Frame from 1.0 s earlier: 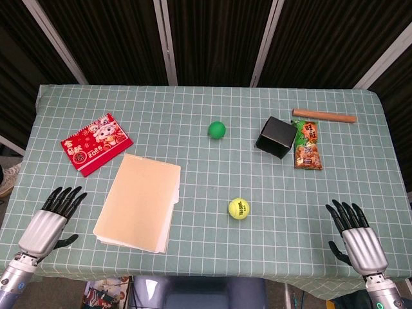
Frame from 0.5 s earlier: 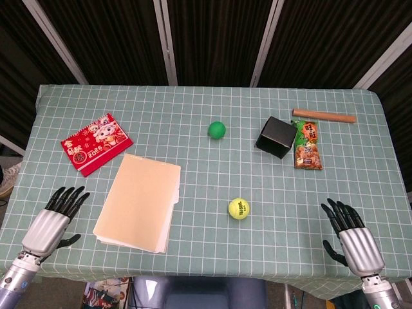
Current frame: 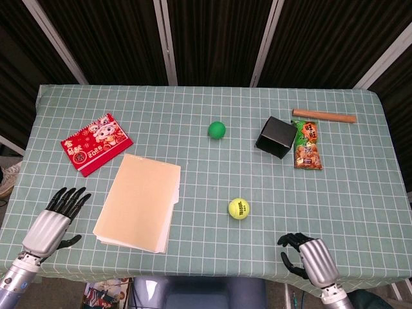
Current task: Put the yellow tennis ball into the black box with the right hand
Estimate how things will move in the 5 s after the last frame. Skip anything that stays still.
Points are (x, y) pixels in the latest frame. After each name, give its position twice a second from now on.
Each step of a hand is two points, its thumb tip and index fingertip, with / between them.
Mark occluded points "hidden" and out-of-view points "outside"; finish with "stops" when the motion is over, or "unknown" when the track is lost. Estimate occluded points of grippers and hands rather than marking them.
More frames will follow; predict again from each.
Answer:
yellow tennis ball: (239, 209) (239, 209) (239, 209) (239, 209) (239, 200) (240, 192) (242, 184) (247, 174) (252, 167) (256, 158) (258, 154)
left robot hand: (80, 236)/(90, 194) (81, 237)/(91, 195) (80, 235)/(89, 193) (78, 232)/(86, 190) (78, 230)/(86, 188) (79, 230)/(87, 187) (79, 228)/(87, 187) stops
right robot hand: (283, 253)/(278, 243) (252, 252)/(247, 245) (232, 246)/(227, 240) (224, 237)/(218, 229) (227, 228)/(220, 219) (231, 218)/(224, 207) (235, 208)/(228, 194) (238, 198)/(232, 180) (241, 189)/(236, 169) (243, 182)/(240, 161) (243, 177)/(242, 152)

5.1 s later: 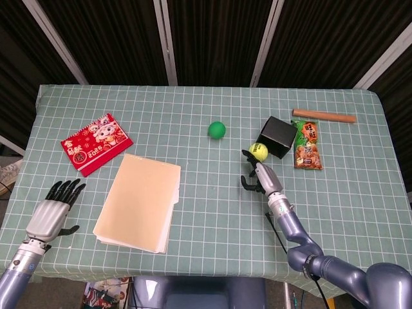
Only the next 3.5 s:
yellow tennis ball: (258, 153) (263, 150) (270, 145) (272, 142) (272, 138) stops
right robot hand: (243, 176)/(242, 151) (245, 173)/(244, 148) (251, 172)/(248, 148) (253, 170)/(250, 146) (255, 167)/(250, 142) (253, 170)/(248, 145) (266, 190)/(261, 162) (288, 211)/(284, 179)

